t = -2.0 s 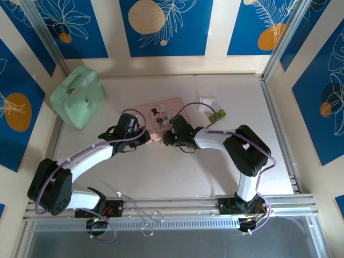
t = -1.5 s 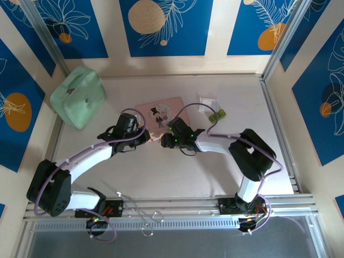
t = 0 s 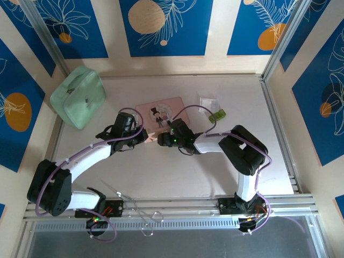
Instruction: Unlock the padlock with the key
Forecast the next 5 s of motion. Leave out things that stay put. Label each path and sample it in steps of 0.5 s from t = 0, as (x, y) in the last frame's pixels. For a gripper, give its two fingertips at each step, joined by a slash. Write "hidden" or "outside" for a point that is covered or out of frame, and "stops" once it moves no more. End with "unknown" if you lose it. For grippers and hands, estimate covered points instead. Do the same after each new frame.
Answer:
robot's left gripper: (146, 135)/(146, 135) (146, 135)/(146, 135) (145, 136)/(145, 136) (145, 136)/(146, 136) (146, 135)/(146, 135) (146, 137)/(146, 137) (145, 138)/(145, 137) (145, 135)/(146, 135) (135, 129)/(145, 124) stops
robot's right gripper: (160, 139)/(169, 139) (162, 139)/(167, 138) (166, 141)/(170, 141) (169, 141)/(172, 141) (172, 140)/(173, 140) (171, 141)/(175, 142) (168, 142)/(174, 141) (163, 138)/(169, 137) (164, 139)/(168, 138) (161, 140)/(165, 139) (163, 139)/(164, 139)

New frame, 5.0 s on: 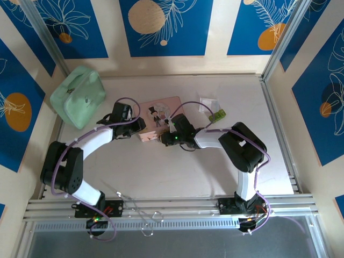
small blue padlock: (163, 139) (163, 140) (163, 141) (163, 141) (163, 140) (162, 140) (164, 139) (169, 138) (174, 142) (176, 148) (176, 151)
small silver key: (159, 141) (159, 143) (159, 146) (159, 145) (158, 143) (158, 142) (160, 142) (165, 140) (170, 144) (172, 151) (173, 154)
robot's right gripper: (163, 139)/(164, 139) (163, 143)/(164, 143) (165, 142)/(165, 142) (165, 142)/(166, 142) (165, 140)/(165, 140) (164, 140)/(165, 140) (165, 141)/(165, 141) (170, 138)/(170, 139) (179, 144)/(179, 145) (177, 147)/(178, 147) (178, 149)/(178, 149)

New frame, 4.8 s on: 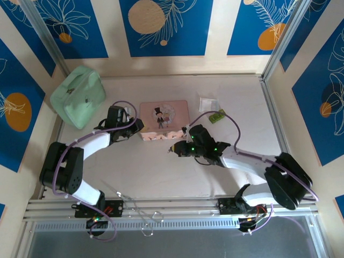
small blue padlock: (173, 148) (181, 154) (179, 157) (173, 158) (169, 164) (164, 166) stops
small silver key: (169, 152) (177, 158) (176, 160) (170, 162) (167, 168) (167, 171) stops
robot's left gripper: (141, 128)/(143, 126) (142, 129)/(146, 126) (142, 131)/(148, 127) (136, 133)/(144, 129) (131, 132)/(139, 128) (131, 135)/(139, 130) (131, 132)/(139, 128) (109, 112)/(125, 108) (93, 132)/(113, 131) (97, 126)/(116, 125) (99, 123)/(118, 122)
robot's right gripper: (175, 147)/(176, 147) (184, 154)/(185, 154) (184, 158)/(184, 158) (175, 155)/(175, 155) (171, 163)/(171, 163) (172, 163)/(178, 164) (181, 146)/(189, 145) (206, 133)/(227, 133) (233, 134)/(253, 140) (236, 129)/(254, 136) (220, 122)/(237, 123)

